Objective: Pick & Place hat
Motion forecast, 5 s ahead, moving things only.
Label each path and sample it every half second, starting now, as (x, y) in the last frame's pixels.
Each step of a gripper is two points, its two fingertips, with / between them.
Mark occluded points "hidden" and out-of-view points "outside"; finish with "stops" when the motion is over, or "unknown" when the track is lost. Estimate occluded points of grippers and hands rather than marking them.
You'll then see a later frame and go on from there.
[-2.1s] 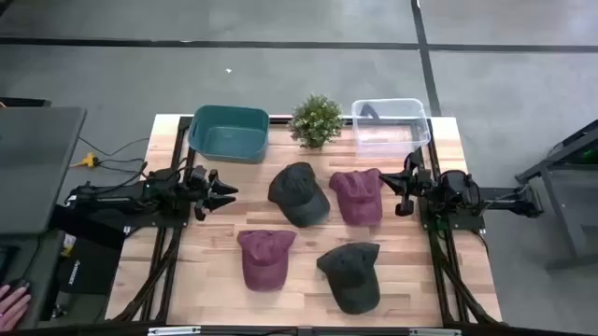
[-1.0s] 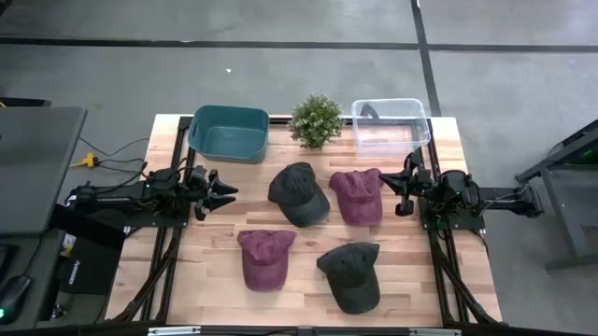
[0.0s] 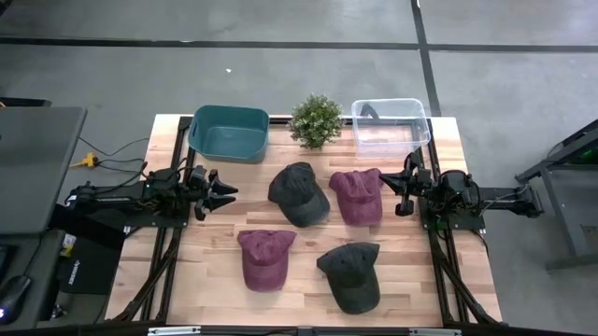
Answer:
robot's left gripper: (238, 193)/(236, 200) (238, 193)/(236, 200) (238, 192)/(235, 200) (236, 199)/(233, 201) (237, 190)/(235, 192) (240, 181)/(240, 193) (241, 201)/(237, 219) (244, 236)/(237, 253) (264, 233)/(269, 250) (248, 217)/(262, 228) (239, 222)/(251, 230)

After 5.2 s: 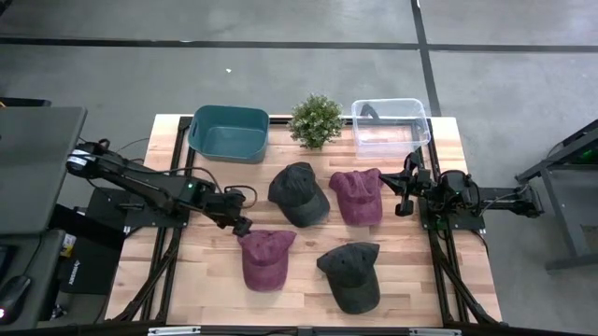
maroon baseball cap: (265, 259) (265, 259) (265, 259) (266, 259) (267, 260) (268, 260) (268, 261) (270, 264) (272, 266) (274, 267) (275, 257)
robot's left gripper: (237, 225)/(248, 232) (233, 229)/(243, 235) (238, 232)/(246, 236) (242, 232)/(250, 236) (244, 233)/(251, 237) (246, 234)/(253, 238) (248, 235)/(255, 240) (250, 241)/(257, 245) (253, 244)/(255, 245) (258, 245)/(258, 245) (259, 242)/(259, 242)

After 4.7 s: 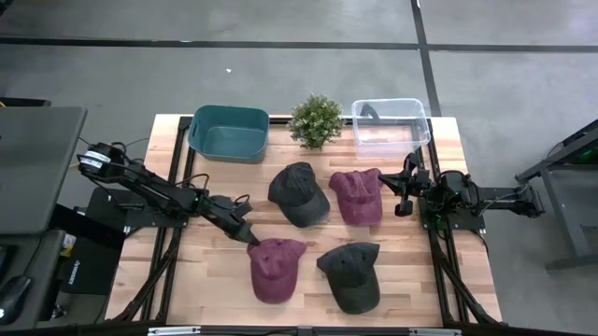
maroon baseball cap: (276, 268) (274, 250) (269, 234) (259, 214) (249, 184) (218, 137) (214, 124) (215, 110) (219, 103) (228, 107) (237, 111)
robot's left gripper: (259, 244)/(259, 245) (261, 236)/(261, 236) (259, 219)/(259, 219) (249, 194)/(249, 194) (235, 163)/(235, 163) (210, 124)/(210, 124) (198, 103)/(198, 103) (207, 89)/(207, 89) (211, 73)/(211, 73) (213, 73)/(213, 73) (229, 88)/(229, 88)

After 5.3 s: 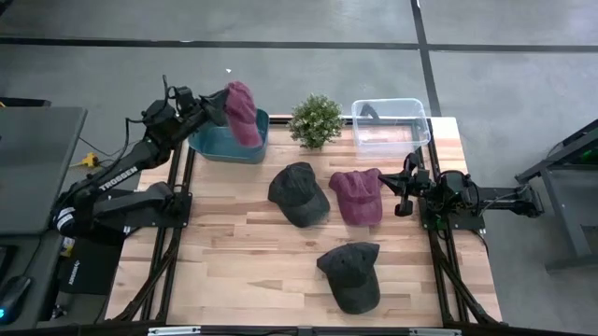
maroon baseball cap: (242, 114) (233, 110) (235, 109) (237, 112) (240, 114) (245, 117) (243, 127) (237, 138) stops
robot's left gripper: (228, 90)/(228, 90) (219, 88)/(219, 88) (223, 88)/(223, 88) (226, 92)/(226, 92) (232, 93)/(232, 93) (240, 96)/(240, 96) (242, 100)/(244, 99) (231, 93)/(236, 92) (232, 103)/(237, 103) (237, 128)/(240, 128) (237, 150)/(237, 150)

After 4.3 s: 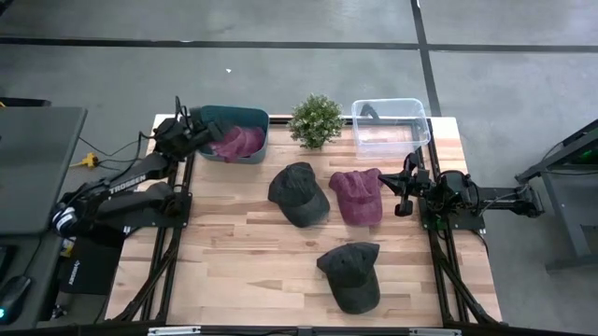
robot's left gripper: (238, 116)/(240, 116) (239, 144)/(240, 144) (232, 159)/(232, 159) (227, 165)/(227, 165) (230, 158)/(230, 158) (222, 150)/(222, 150) (225, 150)/(225, 150) (233, 140)/(233, 140) (242, 169)/(242, 169) (246, 184)/(246, 184) (251, 195)/(250, 200)

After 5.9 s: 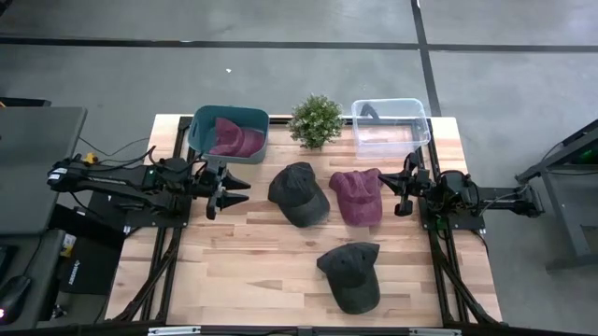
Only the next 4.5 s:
robot's right gripper: (378, 176)/(379, 176) (379, 176)/(379, 176) (379, 175)/(379, 175) (378, 179)/(378, 179) (384, 175)/(385, 170) (376, 188)/(381, 182) (375, 188)/(383, 184) (371, 186)/(380, 183) (362, 190)/(372, 186) (356, 192)/(368, 186)

